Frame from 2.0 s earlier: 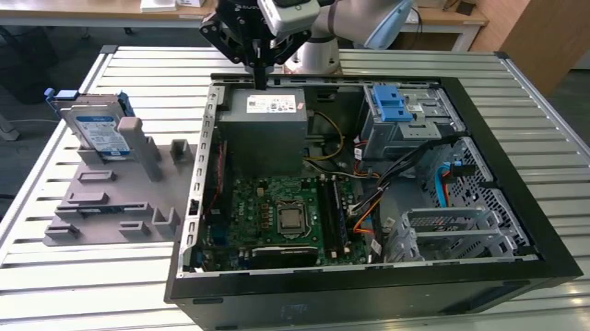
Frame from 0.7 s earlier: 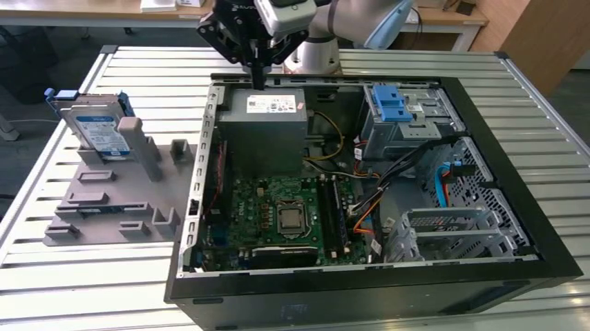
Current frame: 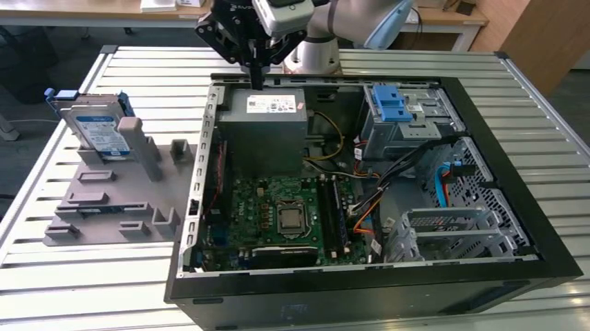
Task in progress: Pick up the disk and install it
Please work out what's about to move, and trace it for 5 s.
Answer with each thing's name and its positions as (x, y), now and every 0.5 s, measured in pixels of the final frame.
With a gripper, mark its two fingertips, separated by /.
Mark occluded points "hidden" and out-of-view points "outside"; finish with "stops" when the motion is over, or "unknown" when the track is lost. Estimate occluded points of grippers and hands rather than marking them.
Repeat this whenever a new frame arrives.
gripper: (260, 88)/(259, 88) (258, 88)/(258, 88) (257, 88)/(257, 88) (255, 88)/(255, 88) (254, 88)/(253, 88) (253, 88)/(252, 88) (252, 88)/(251, 88) (249, 88)/(249, 88) (246, 88)/(245, 88) (242, 88)/(241, 88) (239, 88)/(238, 88)

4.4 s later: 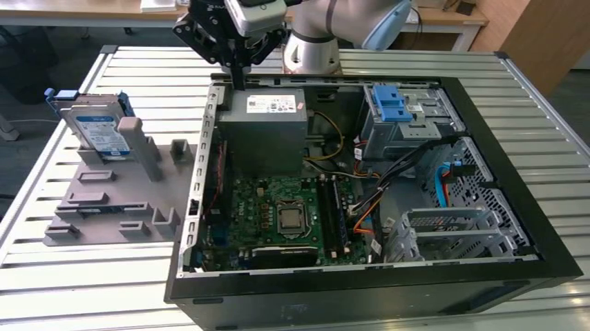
gripper: (242, 88)/(242, 88) (239, 88)/(239, 88) (236, 88)/(236, 88) (234, 88)/(233, 88) (231, 88)/(231, 88) (229, 88)/(229, 88) (227, 88)/(227, 88) (225, 88)/(224, 88) (223, 88)/(222, 88) stops

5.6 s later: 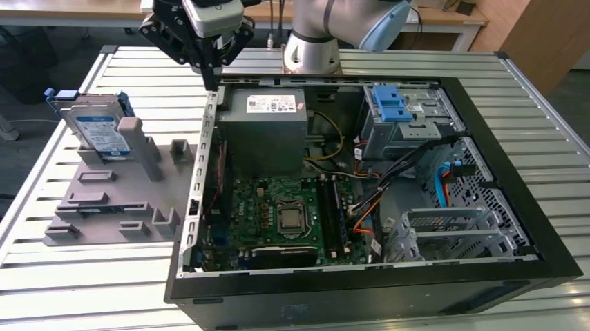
gripper: (216, 89)/(215, 89) (213, 89)/(213, 89) (211, 89)/(211, 89) (209, 89)/(208, 89) (207, 89)/(206, 89) (205, 89)/(204, 89) (203, 89)/(202, 89) (201, 89)/(200, 89) stops

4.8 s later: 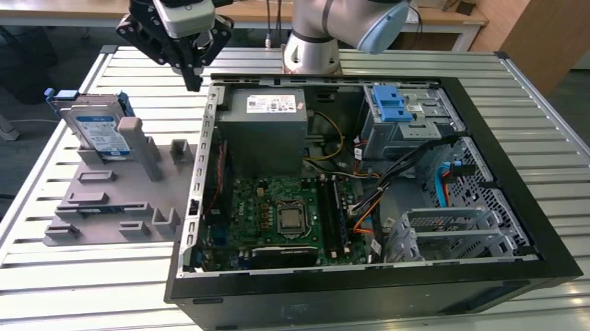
gripper: (197, 89)/(197, 89) (195, 89)/(194, 89) (191, 89)/(191, 89) (188, 89)/(188, 89) (186, 90)/(185, 90) (183, 90)/(182, 90) (181, 90)/(180, 90) (179, 90)/(178, 90) (177, 90)/(176, 90) stops

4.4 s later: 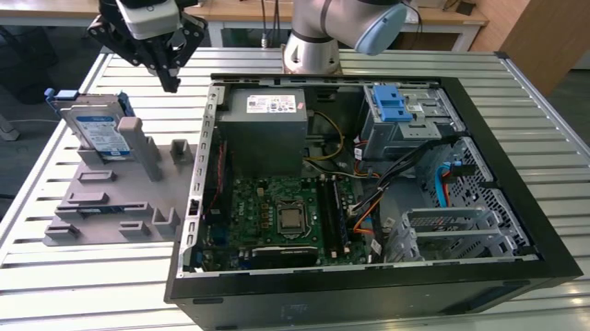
gripper: (175, 90)/(175, 90) (173, 90)/(173, 90) (171, 90)/(171, 90) (169, 91)/(168, 91) (167, 91)/(166, 91) (164, 91)/(164, 91) (162, 91)/(161, 91) (160, 91)/(159, 91) (158, 91)/(157, 91) stops

